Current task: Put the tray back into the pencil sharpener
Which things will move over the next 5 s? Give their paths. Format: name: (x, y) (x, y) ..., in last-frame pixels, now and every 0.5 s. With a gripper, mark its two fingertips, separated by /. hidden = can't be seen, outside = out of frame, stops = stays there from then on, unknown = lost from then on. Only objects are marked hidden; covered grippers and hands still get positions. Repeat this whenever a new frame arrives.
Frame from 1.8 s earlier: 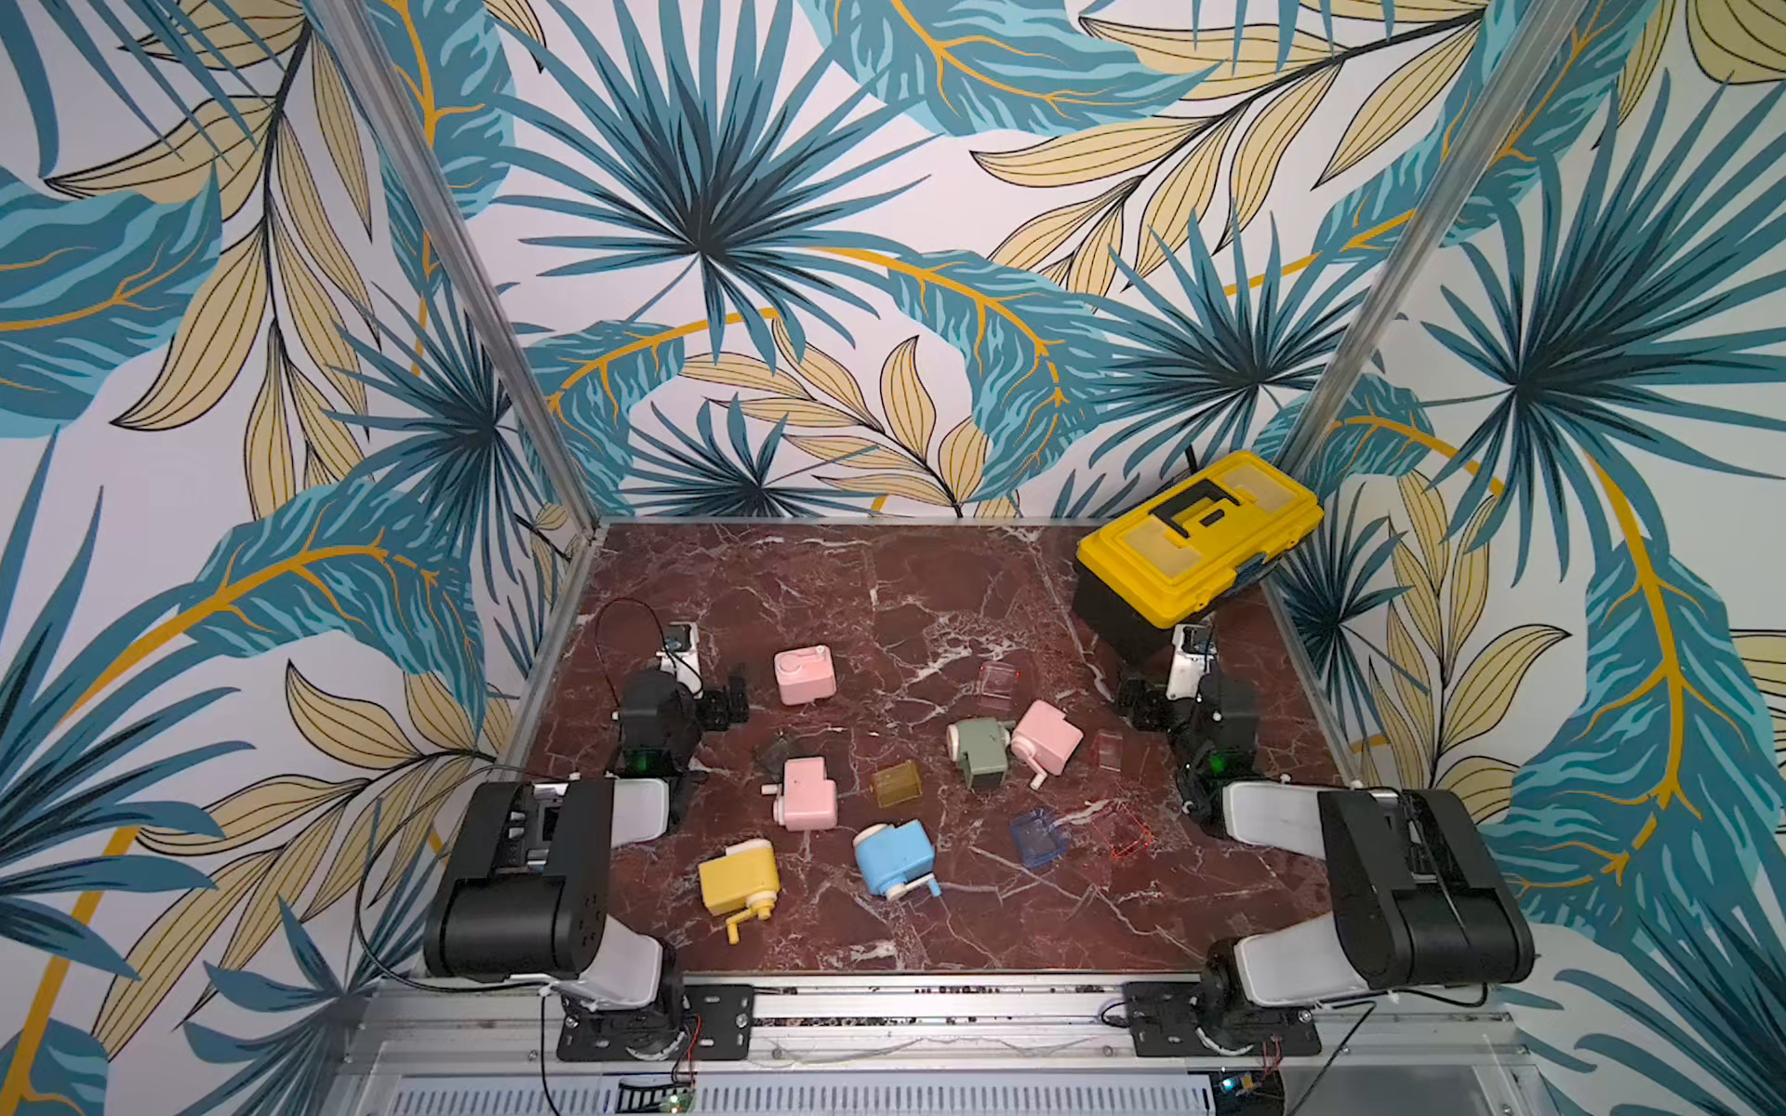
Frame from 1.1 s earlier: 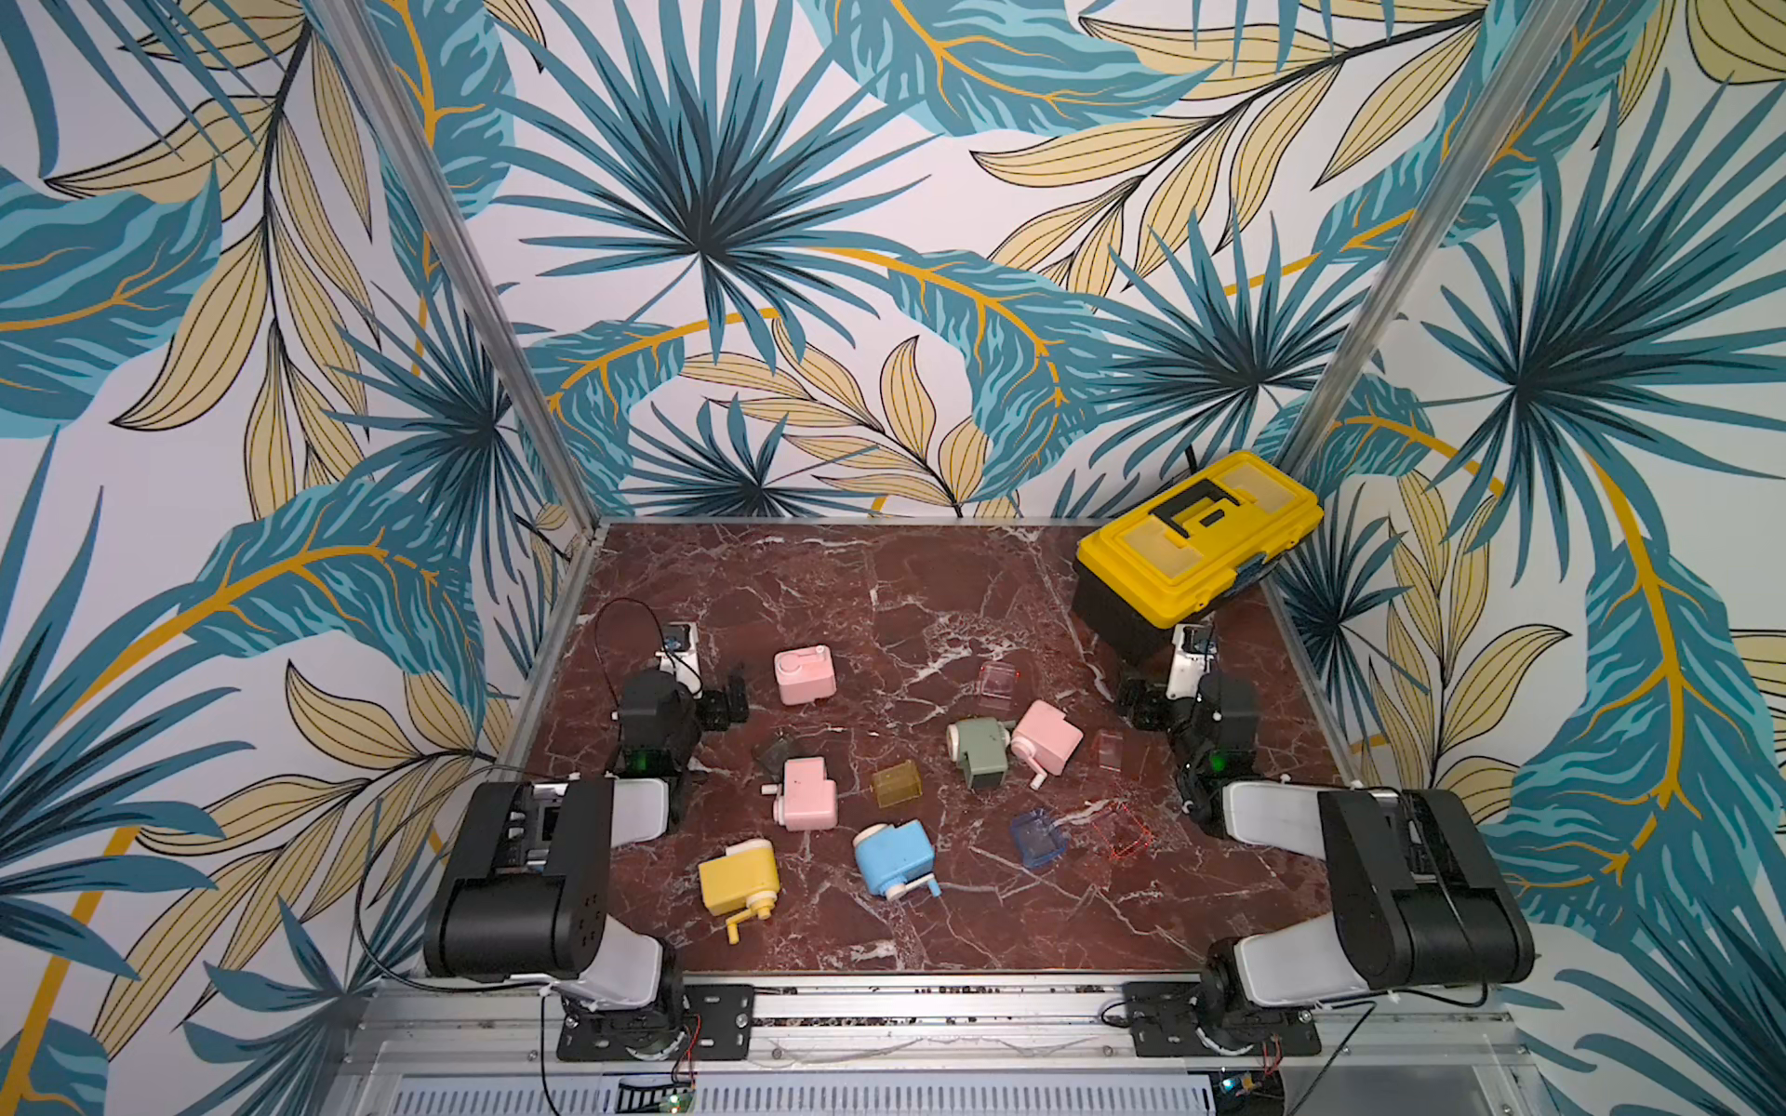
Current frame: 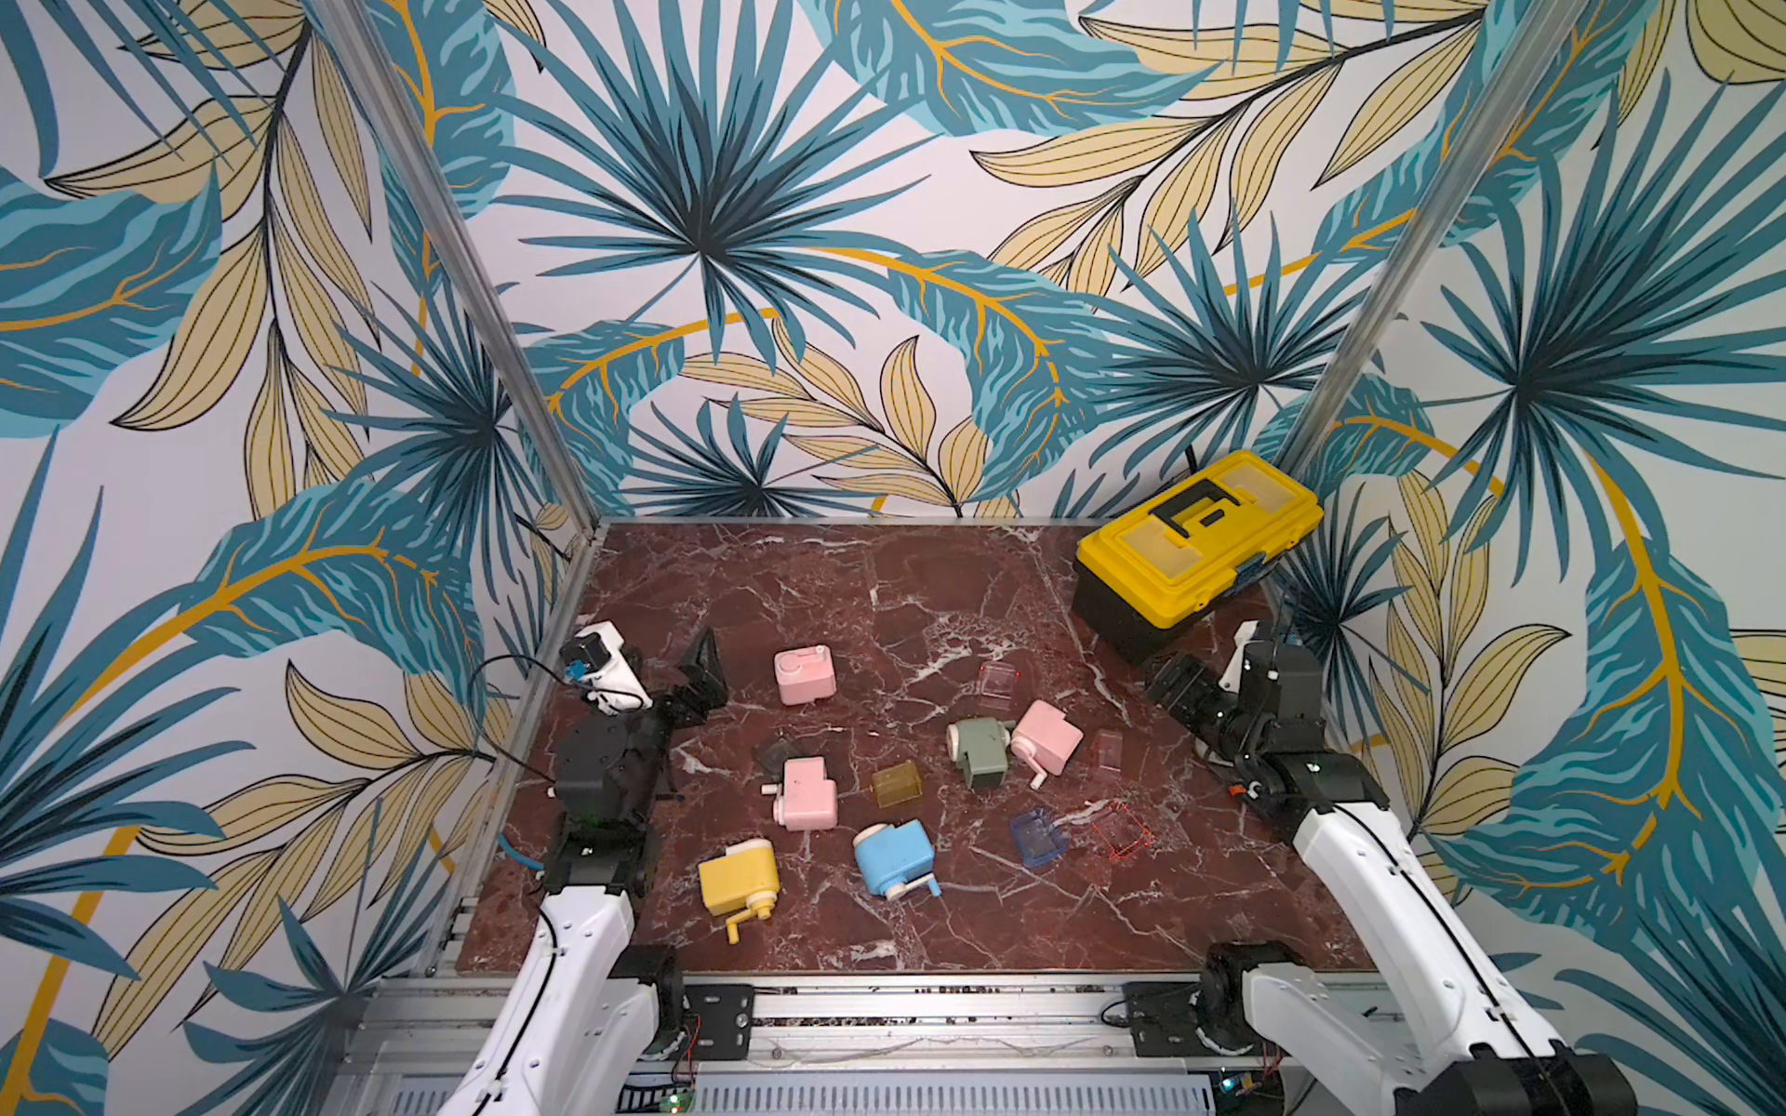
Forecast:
robot's left gripper: (644, 647)/(712, 631) (767, 671)/(833, 666) (766, 744)/(832, 721) (751, 760)/(815, 730) (749, 766)/(814, 735) (742, 772)/(807, 740) (736, 776)/(801, 742) (734, 778)/(799, 744) (735, 778)/(801, 744) (770, 772)/(835, 745) (813, 868)/(883, 846)
robot's right gripper: (1146, 664)/(1193, 700) (1063, 761)/(1116, 772) (1014, 833)/(1058, 823) (1007, 833)/(1023, 827) (1011, 833)/(1012, 833) (1001, 805)/(1001, 804) (1001, 847)/(1001, 846) (998, 866)/(997, 865) (995, 872)/(994, 864) (978, 832)/(987, 800) (959, 802)/(991, 796)

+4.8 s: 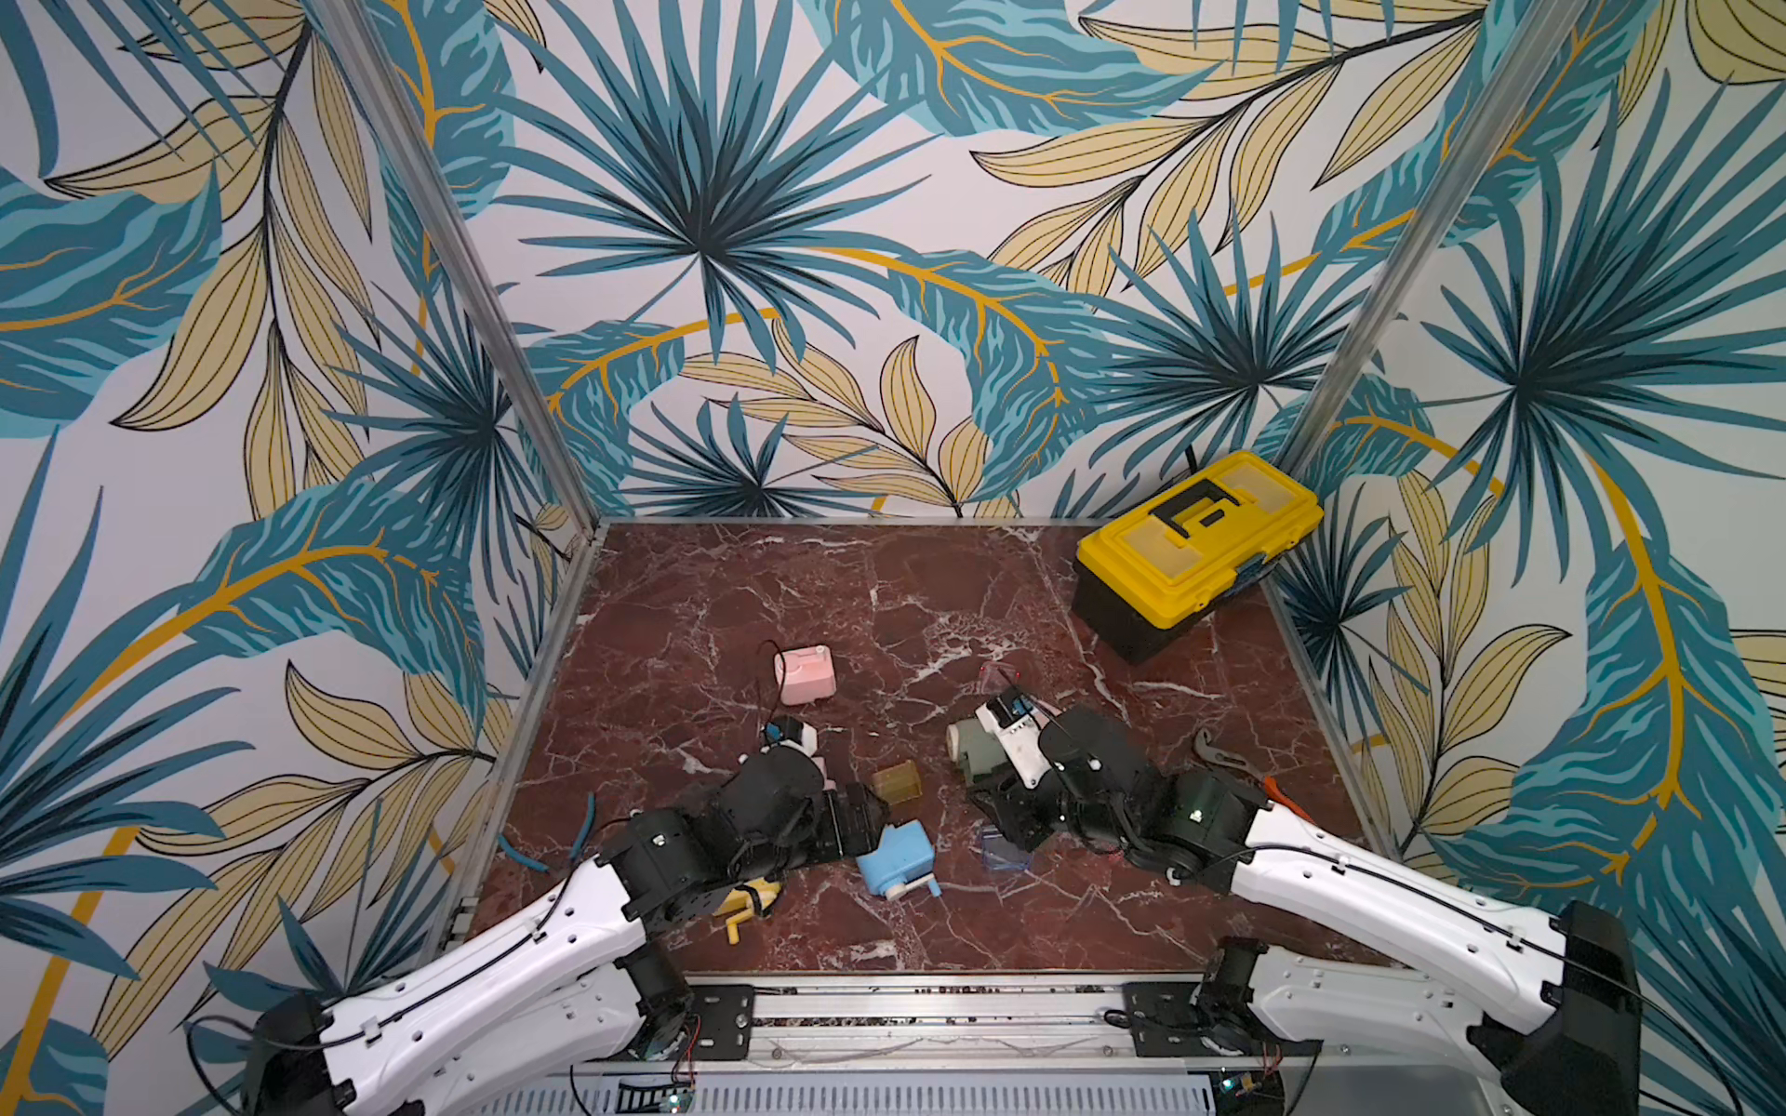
blue pencil sharpener: (896, 859) (896, 859) (896, 859) (896, 859) (896, 859) (896, 858) (896, 854) (903, 843) (940, 805) (968, 785) (974, 787)
robot's left gripper: (819, 830)/(887, 812) (814, 873)/(878, 852) (826, 883)/(895, 856) (861, 874)/(932, 842) (860, 873)/(930, 838) (855, 873)/(926, 844) (854, 866)/(920, 847) (868, 809)/(939, 810) (907, 749)/(973, 783) (952, 740)/(1003, 801) (972, 726)/(1019, 796)
robot's right gripper: (968, 793)/(994, 775) (923, 826)/(959, 826) (936, 826)/(985, 827) (1012, 802)/(1070, 806) (1015, 805)/(1076, 808) (1017, 803)/(1078, 806) (1017, 802)/(1077, 805) (1025, 788)/(1084, 791) (1043, 747)/(1102, 743) (1029, 756)/(1082, 738) (982, 767)/(1033, 755)

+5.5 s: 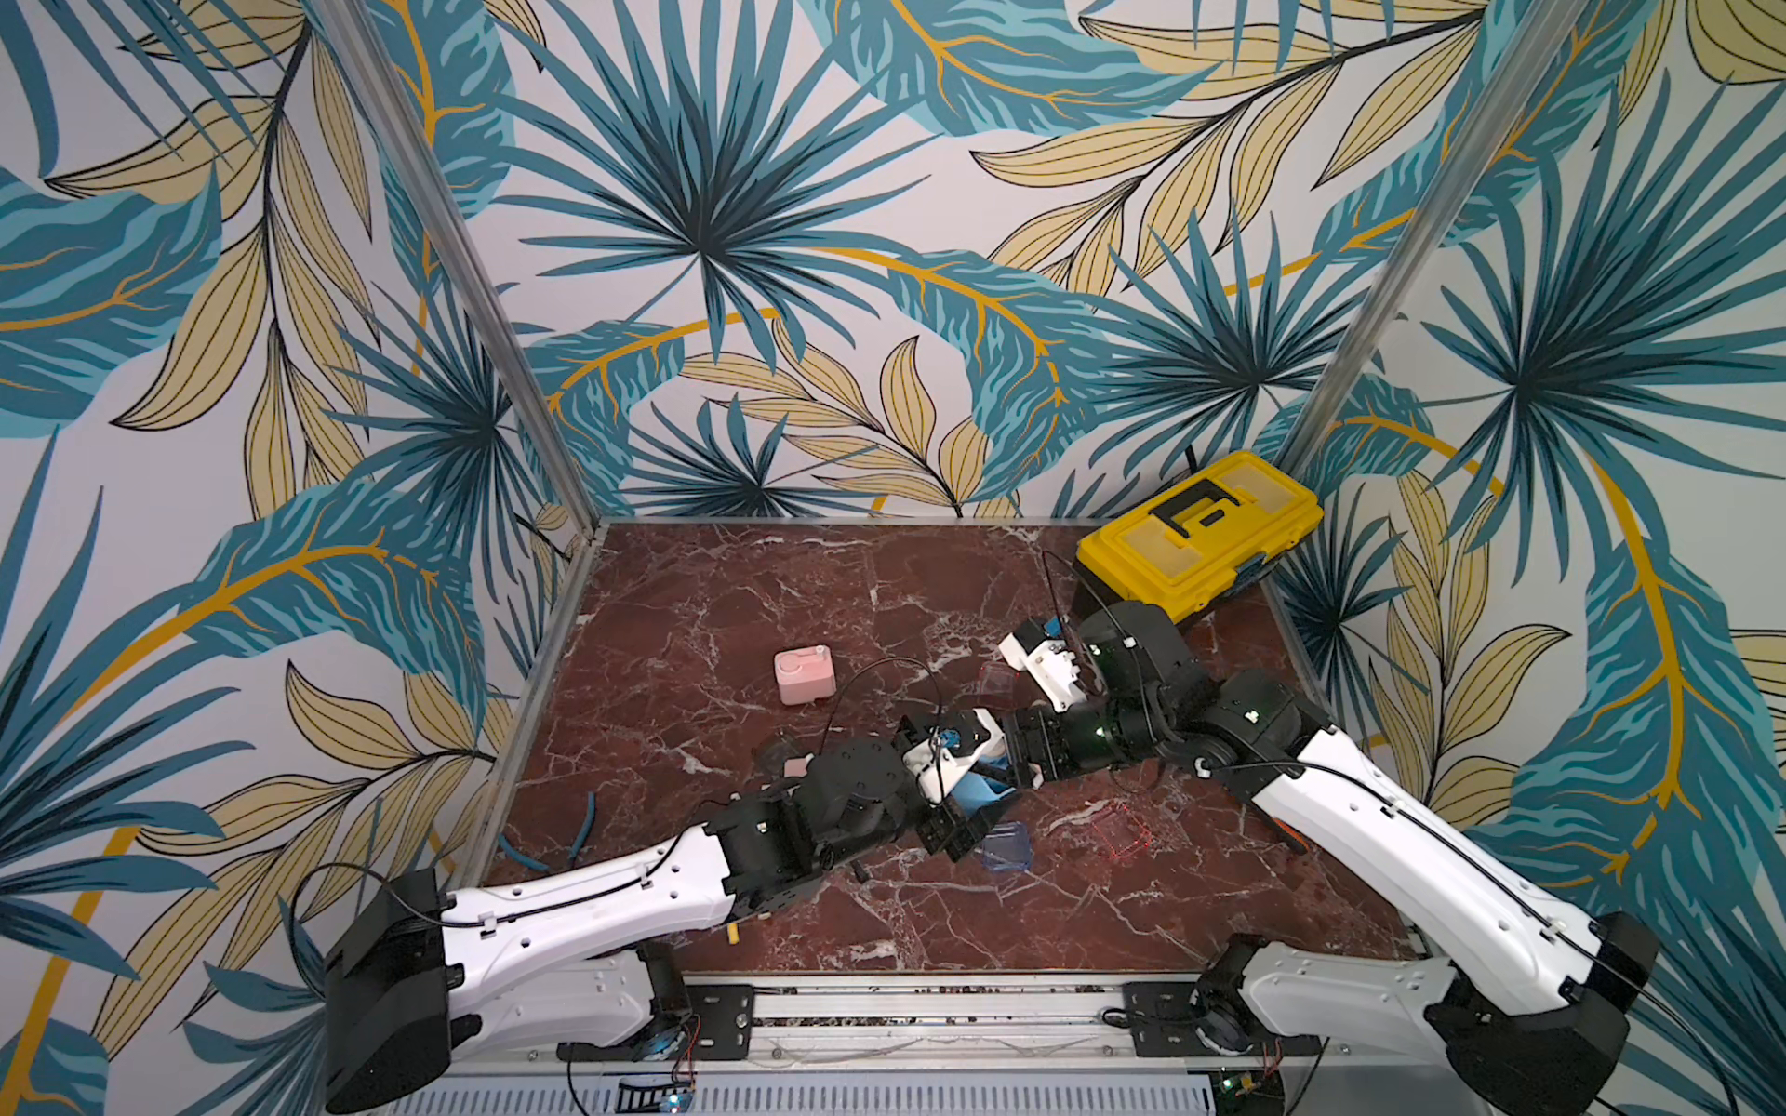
blue pencil sharpener: (974, 787) (974, 787) (974, 786) (976, 776) (983, 747) (1016, 723) (999, 739) (972, 751) (956, 751) stops
robot's left gripper: (971, 726)/(1018, 796) (973, 727)/(1020, 797) (975, 731)/(1022, 800) (965, 725)/(1021, 796) (932, 711)/(986, 778) (925, 680)/(969, 728) (946, 718)/(959, 789) (946, 728)/(953, 794) stops
robot's right gripper: (962, 761)/(1006, 752) (960, 790)/(1000, 776) (958, 780)/(989, 767) (956, 776)/(983, 767) (968, 746)/(995, 742) (1017, 732)/(1034, 707) (996, 760)/(996, 718) (975, 775)/(964, 727) (962, 777)/(949, 729) (956, 775)/(943, 728) (948, 770)/(937, 709)

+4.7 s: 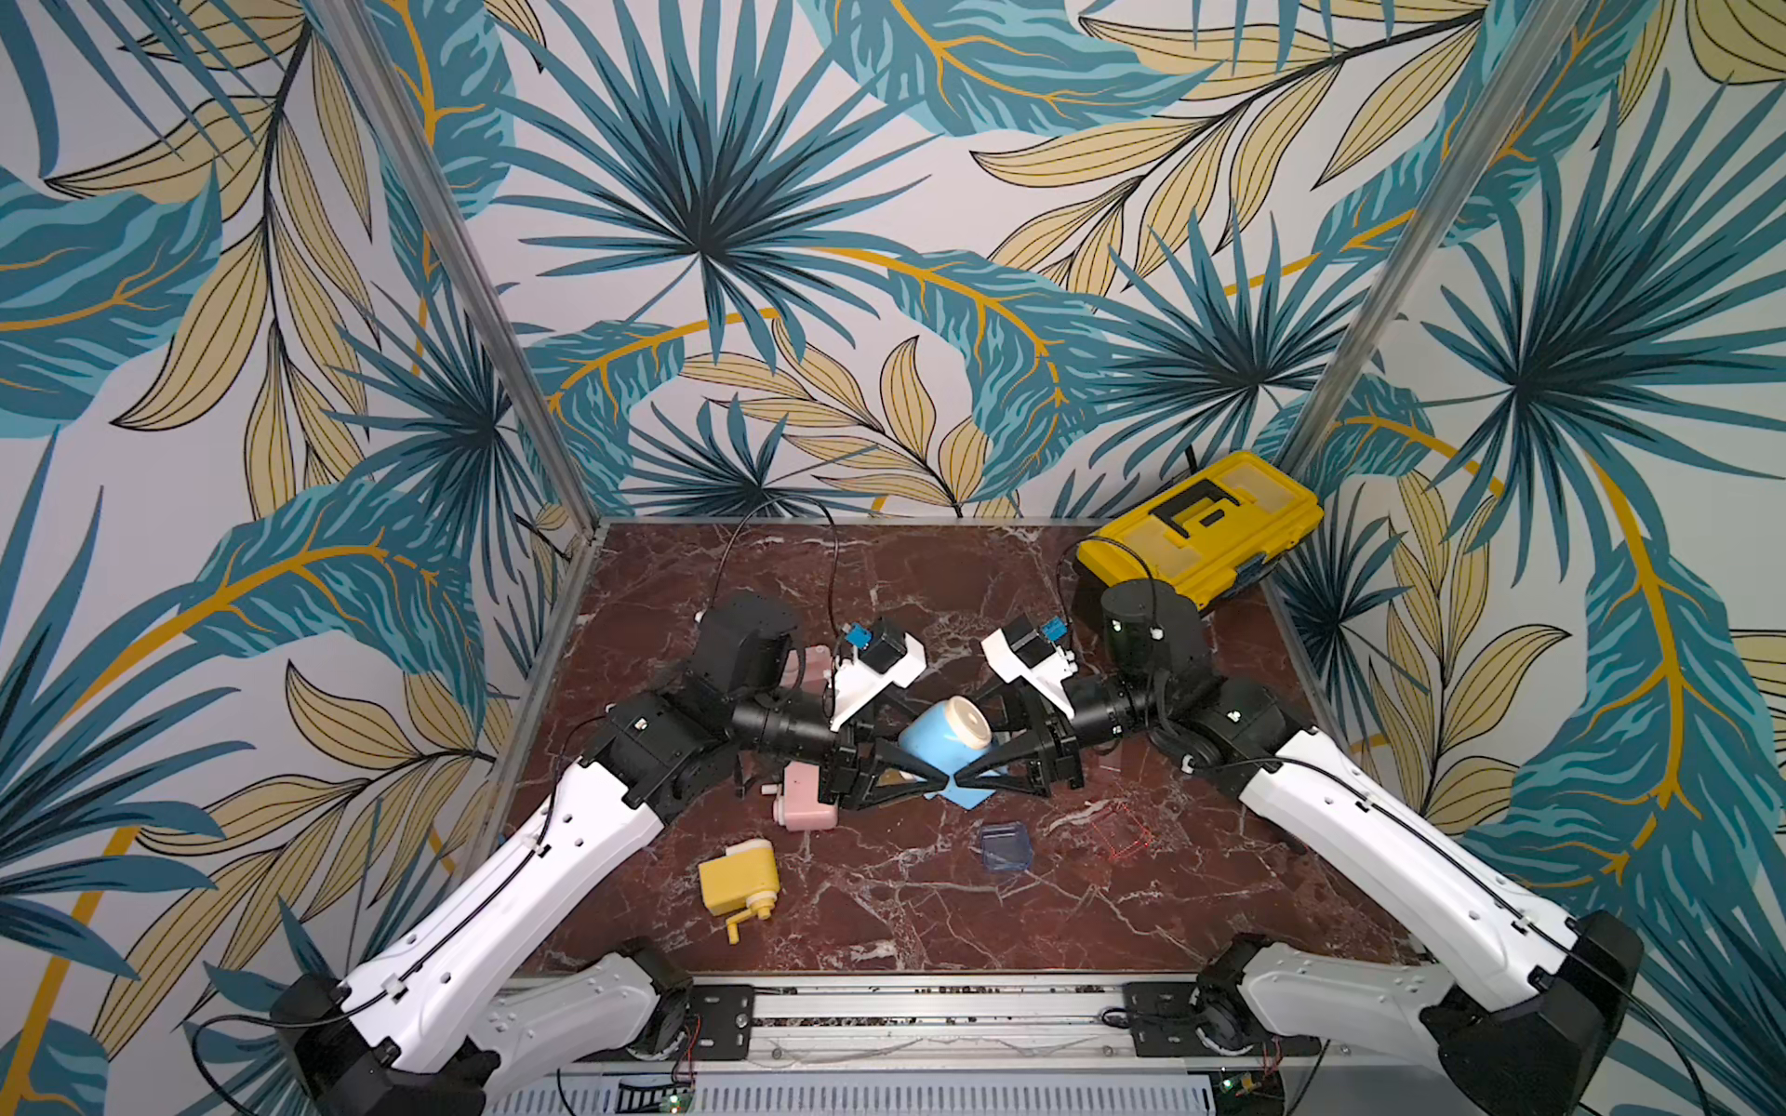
blue pencil sharpener: (949, 751) (952, 753) (941, 795) (936, 833) (940, 850) stops
robot's left gripper: (940, 735)/(947, 782) (939, 738)/(947, 785) (914, 781)/(930, 828) (921, 826)/(930, 874) (921, 833)/(928, 880) (926, 827)/(934, 879) (924, 821)/(936, 891) (923, 787)/(943, 861) (891, 769)/(935, 825) (916, 796)/(946, 864) (943, 794)/(961, 872)
robot's right gripper: (954, 775)/(942, 728) (943, 758)/(937, 689) (1020, 700)/(1063, 681) (1053, 772)/(1099, 787) (1049, 784)/(1095, 800) (1042, 788)/(1092, 805) (1037, 790)/(1089, 806) (1036, 790)/(1091, 805) (1035, 788)/(1084, 802) (1019, 796)/(1063, 813) (1021, 802)/(1066, 819)

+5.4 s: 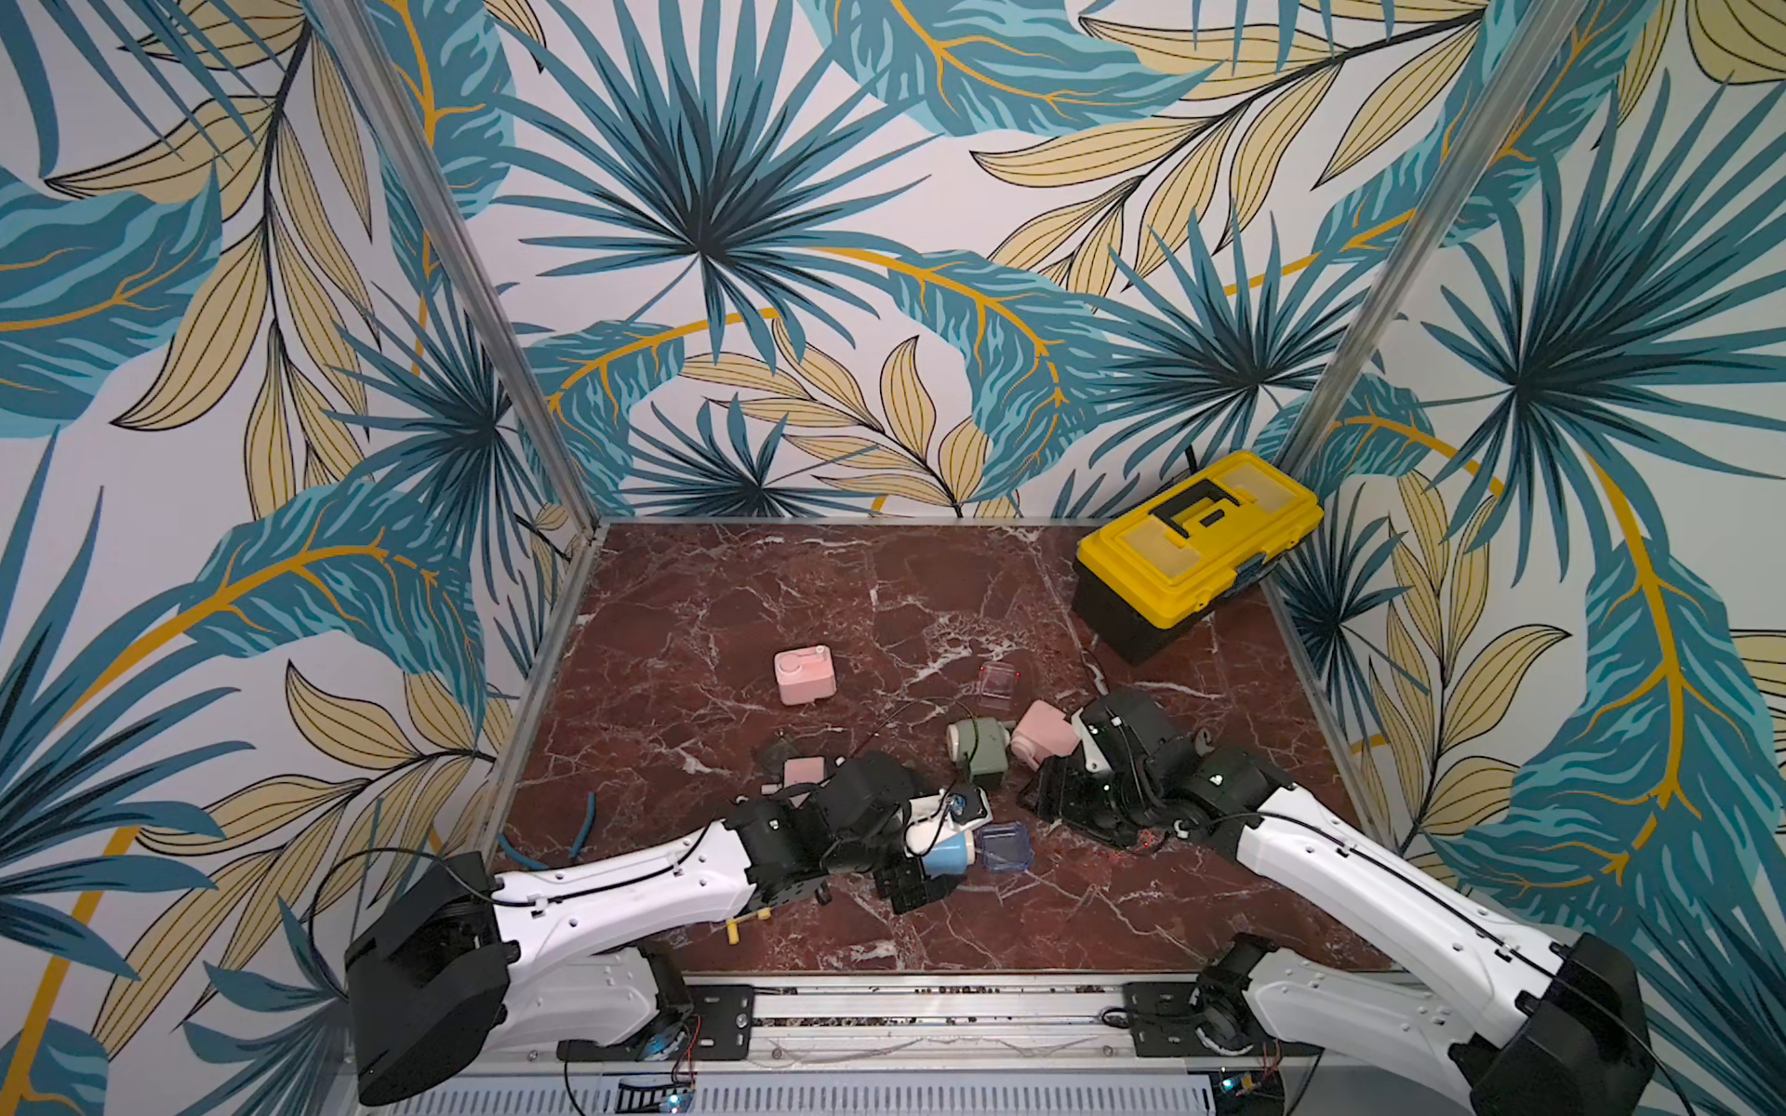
robot's right gripper: (1019, 800)/(1061, 818) (1010, 813)/(1047, 828) (1008, 827)/(1042, 840) (1009, 838)/(1035, 846) (1013, 848)/(1020, 849) (1013, 852)/(1017, 853) (1003, 854)/(1011, 854) (981, 849)/(996, 851) (1011, 848)/(1021, 850) (976, 856)/(984, 859) (1009, 828)/(1018, 832)

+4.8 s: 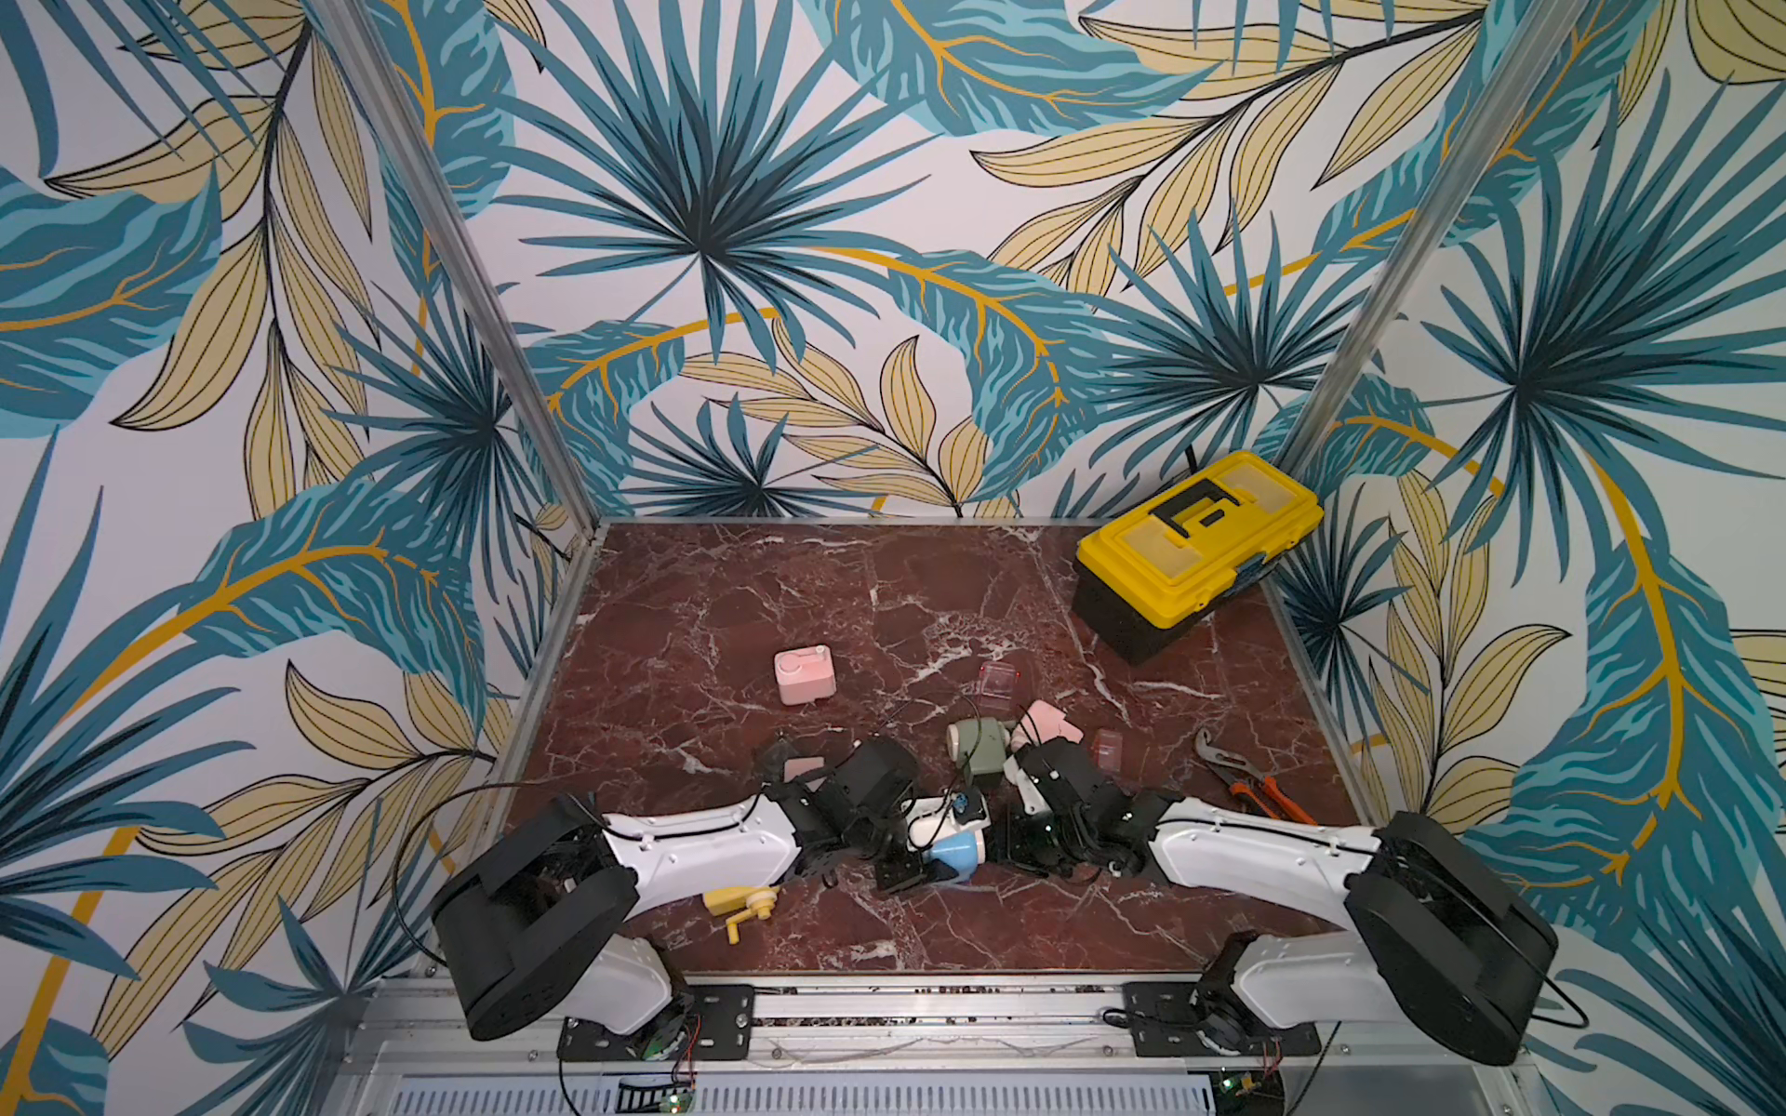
blue pencil sharpener: (952, 851) (931, 773) (851, 631) hidden hidden hidden hidden (893, 633) stops
robot's left gripper: (945, 827)/(954, 874) (922, 754)/(952, 792) (827, 630)/(873, 632) (869, 618)/(911, 617) (872, 632)/(910, 632) (867, 633)/(923, 633) (862, 592)/(928, 594) (777, 664)/(847, 660) (755, 684)/(824, 669) (751, 695)/(820, 679) (751, 699)/(820, 683)
robot's right gripper: (977, 851)/(986, 854) (1056, 816)/(1069, 820) (1033, 786)/(1048, 790) (1028, 784)/(1043, 788) (1029, 781)/(1043, 785) (1033, 781)/(1047, 785) (1037, 778)/(1054, 783) (998, 764)/(1025, 766) (971, 765)/(1019, 759) (961, 772)/(1003, 762) (964, 773)/(998, 764)

